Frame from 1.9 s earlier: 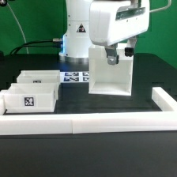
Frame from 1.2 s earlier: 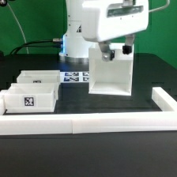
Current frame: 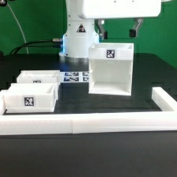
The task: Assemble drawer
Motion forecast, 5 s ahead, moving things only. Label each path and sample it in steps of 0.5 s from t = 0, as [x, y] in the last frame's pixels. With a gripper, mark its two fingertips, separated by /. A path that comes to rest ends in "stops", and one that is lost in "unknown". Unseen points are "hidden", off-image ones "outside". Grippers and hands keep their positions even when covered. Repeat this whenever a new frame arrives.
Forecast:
white drawer housing: [111, 69] [111, 69] [111, 69] [111, 69] [111, 69] [111, 69] [111, 69] [114, 71] [127, 81] [130, 84] [131, 86]
gripper: [108, 38]/[131, 37] [117, 40]/[142, 41] [122, 45]/[147, 46] [122, 51]/[147, 50] [124, 52]/[145, 51] [134, 52]/[136, 52] [134, 52]/[135, 52] [135, 53]/[136, 53] [145, 59]/[147, 59] [152, 64]/[154, 63] [153, 64]/[155, 63]

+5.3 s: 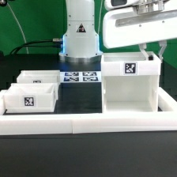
white drawer housing: [131, 85] [130, 84] [130, 83] [131, 82] [137, 80] [142, 81] [145, 84] [147, 87] stops
gripper: [154, 63]/[156, 63] [152, 62]/[154, 62] [153, 62]/[155, 61] [154, 61]/[155, 60] [152, 61]/[153, 61] [154, 62]/[155, 62] [161, 64]/[162, 64] [165, 67]/[166, 67] [162, 67]/[168, 67] [159, 67]/[172, 66] [153, 60]/[169, 57]

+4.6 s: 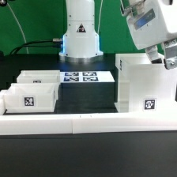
gripper: [159, 67]/[172, 66] [149, 54]/[165, 50] [116, 40]/[134, 32] [88, 45]/[106, 38] [85, 46]/[109, 38] [72, 58]/[101, 55] [63, 62]/[93, 59] [57, 72]/[85, 70] [47, 78]/[75, 76] [45, 81]/[73, 79] [45, 90]/[72, 89]

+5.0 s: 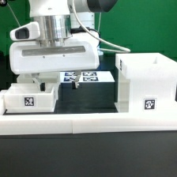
white drawer with knob: [31, 98] [32, 97] [31, 97] [30, 96] [31, 96] [38, 91] [49, 90] [61, 91] [71, 93] [77, 94] [88, 95]
gripper: [45, 90]/[72, 89] [41, 97]/[67, 95] [41, 97]/[64, 96] [52, 97]/[55, 97] [53, 97]/[55, 97] [61, 90]/[63, 90] [73, 87]/[74, 86] [75, 88]/[76, 88] [79, 89]/[80, 89] [79, 90]/[80, 89] [82, 91]/[82, 91]

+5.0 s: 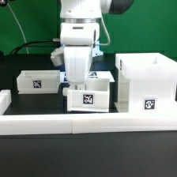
white drawer with knob: [88, 95] [92, 97] [98, 102] [98, 101] [105, 102] [105, 102] [106, 102] [109, 102] [113, 103] [116, 103] [116, 104]
gripper: [82, 91]/[82, 91] [82, 91]/[82, 91] [90, 96]/[90, 96] [90, 97]/[90, 96] [92, 98]/[92, 97] [93, 98]/[92, 97] [96, 98]/[96, 97] [98, 98]/[98, 97] [101, 98]/[101, 97] [103, 98]/[103, 97] [103, 99]/[102, 90]

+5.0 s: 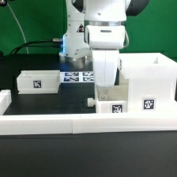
gripper: [103, 99]/[102, 90] [98, 83]/[98, 75] [80, 84]/[81, 76] [60, 95]/[62, 86] [59, 98]/[61, 88] [68, 101]/[69, 90] [78, 104]/[75, 93] [82, 105]/[77, 94] [84, 105]/[78, 94] [86, 106]/[83, 94] [86, 106]/[85, 94]

